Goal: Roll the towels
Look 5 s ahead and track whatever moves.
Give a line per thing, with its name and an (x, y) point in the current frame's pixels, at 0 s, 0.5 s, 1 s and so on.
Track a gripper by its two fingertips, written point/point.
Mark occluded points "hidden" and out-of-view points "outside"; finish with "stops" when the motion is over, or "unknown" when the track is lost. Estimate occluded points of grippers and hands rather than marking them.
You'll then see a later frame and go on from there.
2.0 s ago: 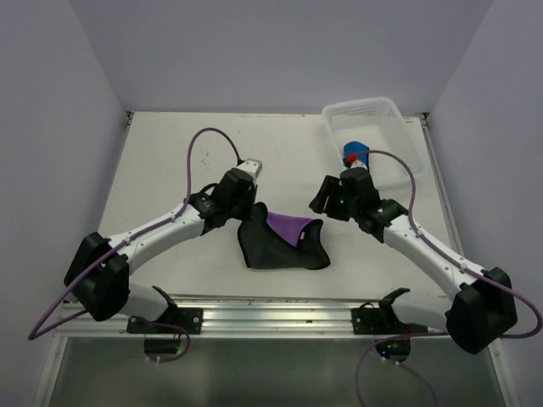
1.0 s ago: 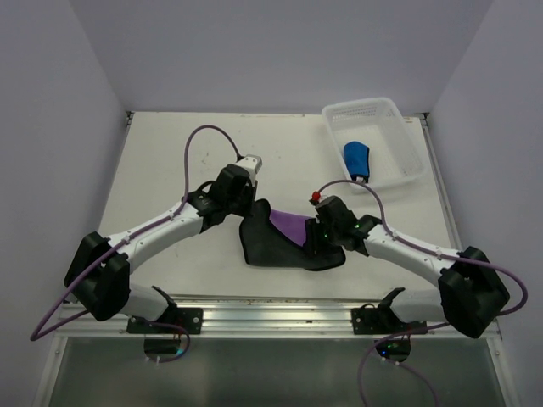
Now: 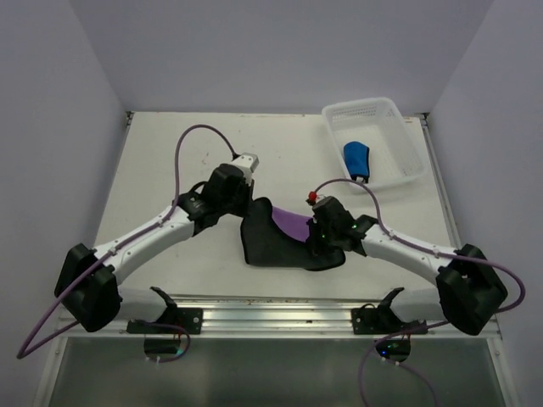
purple and black towel: (287, 241) (269, 234) (272, 236) (275, 246) (277, 245) (278, 240) (279, 238) (279, 245) (279, 251) (279, 254) (279, 256)
robot's left gripper: (253, 204)/(253, 204) (236, 196)/(236, 196) (228, 207)/(228, 207) (224, 219)/(224, 219) (239, 215)/(239, 215) (247, 200)/(247, 200) (246, 202)/(246, 202) (243, 213)/(243, 214) (238, 229)/(240, 229) (235, 241)/(237, 242) (233, 244)/(235, 244)
robot's right gripper: (309, 251)/(309, 251) (311, 231)/(311, 231) (329, 230)/(329, 230) (340, 239)/(340, 239) (327, 231)/(327, 231) (325, 209)/(325, 209) (323, 212)/(323, 212) (327, 232)/(327, 232) (327, 242)/(327, 242) (328, 255)/(328, 255) (329, 271)/(329, 271)

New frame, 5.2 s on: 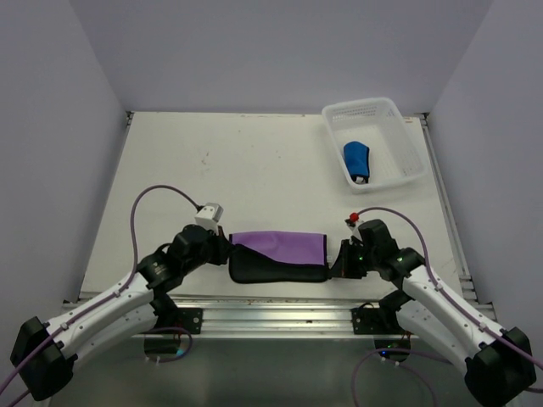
robot's left gripper: (234, 246)/(234, 246) (236, 253)/(236, 253) (235, 255)/(235, 255) (234, 253)/(234, 253) (231, 250)/(234, 250) (231, 252)/(231, 252) (232, 252)/(232, 252) (238, 248)/(238, 248) (246, 242)/(246, 242) (243, 241)/(243, 241) (240, 244)/(240, 244)
robot's right gripper: (329, 274)/(329, 274) (330, 276)/(330, 276) (329, 281)/(329, 281) (330, 282)/(330, 282) (331, 283)/(331, 283) (333, 283)/(333, 283) (330, 283)/(342, 284) (330, 252)/(330, 252) (311, 239)/(311, 239) stops

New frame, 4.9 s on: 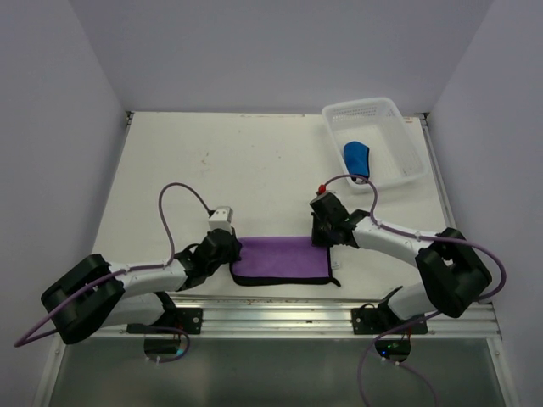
purple and black towel: (282, 261) (282, 261) (282, 261) (282, 261) (282, 260) (295, 253) (302, 248) (291, 252) (285, 255) (278, 257) (276, 257)
robot's left gripper: (240, 244)/(240, 244) (241, 243)/(241, 243) (241, 244)/(241, 244) (241, 244)/(241, 244) (240, 245)/(240, 245) (244, 225)/(249, 225) (241, 228)/(247, 228) (240, 228)/(247, 228) (237, 231)/(244, 231) stops
robot's right gripper: (313, 242)/(313, 242) (315, 234)/(323, 235) (325, 258)/(335, 259) (321, 262)/(329, 263) (323, 261)/(323, 261) (340, 248)/(340, 248) (335, 237)/(335, 237) (298, 241)/(298, 241) (275, 246)/(275, 246) (266, 251)/(266, 251) (257, 255)/(264, 253)

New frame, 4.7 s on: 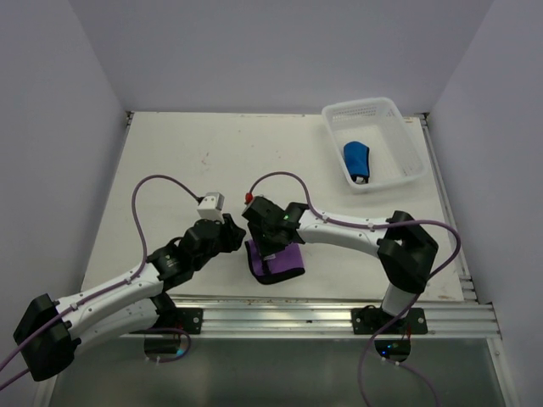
robot's left gripper: (237, 231)/(244, 231) (236, 231)/(243, 231) (245, 232)/(250, 232) (258, 229)/(261, 230) (262, 243)/(263, 243) (255, 250)/(256, 250) (253, 250)/(255, 250) (250, 238)/(256, 240) (250, 237)/(259, 241) (257, 253)/(265, 257) (262, 254)/(270, 259)
robot's right gripper: (259, 255)/(266, 252) (264, 249)/(264, 249) (283, 233)/(283, 233) (279, 239)/(279, 239) (277, 239)/(277, 239) (282, 239)/(282, 239) (294, 259)/(294, 259) (291, 247)/(301, 241) (288, 280)/(293, 266) (275, 283)/(276, 266) (275, 285)/(274, 268)

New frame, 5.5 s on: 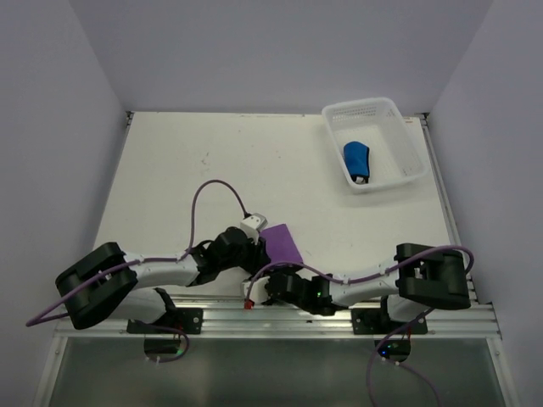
purple and black towel: (276, 254) (276, 255) (274, 259) (273, 263) stops
robot's left gripper: (262, 255)/(270, 260) (260, 255)/(268, 260) (256, 246)/(265, 250) (251, 252)/(259, 257) (256, 263)/(266, 271) (257, 265)/(267, 274) (255, 271)/(266, 280) (260, 277)/(269, 289) (267, 282)/(275, 293) (271, 287)/(272, 288) (269, 284)/(269, 284)
robot's right gripper: (271, 278)/(271, 267) (273, 273)/(273, 272) (269, 277)/(269, 276) (270, 282)/(270, 281) (267, 283)/(268, 283) (270, 281)/(270, 280) (272, 280)/(272, 279) (273, 279)/(273, 279) (275, 282)/(275, 281) (276, 282)/(276, 280) (277, 275)/(280, 264)

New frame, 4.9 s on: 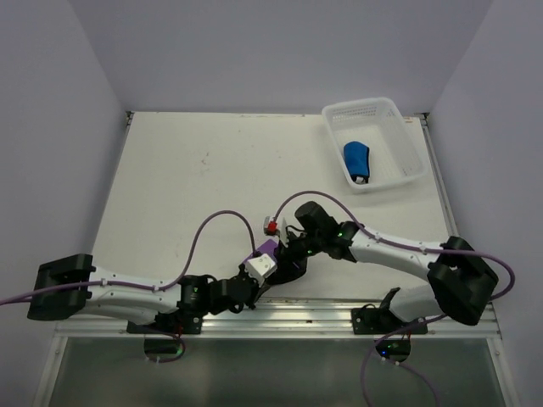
purple and black towel: (276, 264) (272, 266) (271, 267) (270, 269) (268, 270) (265, 272) (262, 274) (261, 277) (261, 279) (255, 276) (249, 270)
robot's left gripper: (269, 284)/(269, 284) (267, 287)/(267, 287) (266, 287)/(266, 287) (264, 289)/(264, 289) (265, 288)/(265, 288) (257, 282)/(263, 286) (245, 281)/(248, 282) (237, 284)/(237, 284) (236, 281)/(237, 281) (235, 274)/(237, 273) (228, 259)/(233, 258)
robot's right gripper: (275, 276)/(277, 266) (287, 272)/(291, 260) (283, 291)/(285, 273) (282, 286)/(284, 267) (284, 282)/(284, 277) (281, 284)/(281, 283) (279, 286)/(279, 285) (277, 294)/(277, 293) (269, 304)/(269, 303) (260, 299)/(260, 298) (251, 290)/(251, 289)

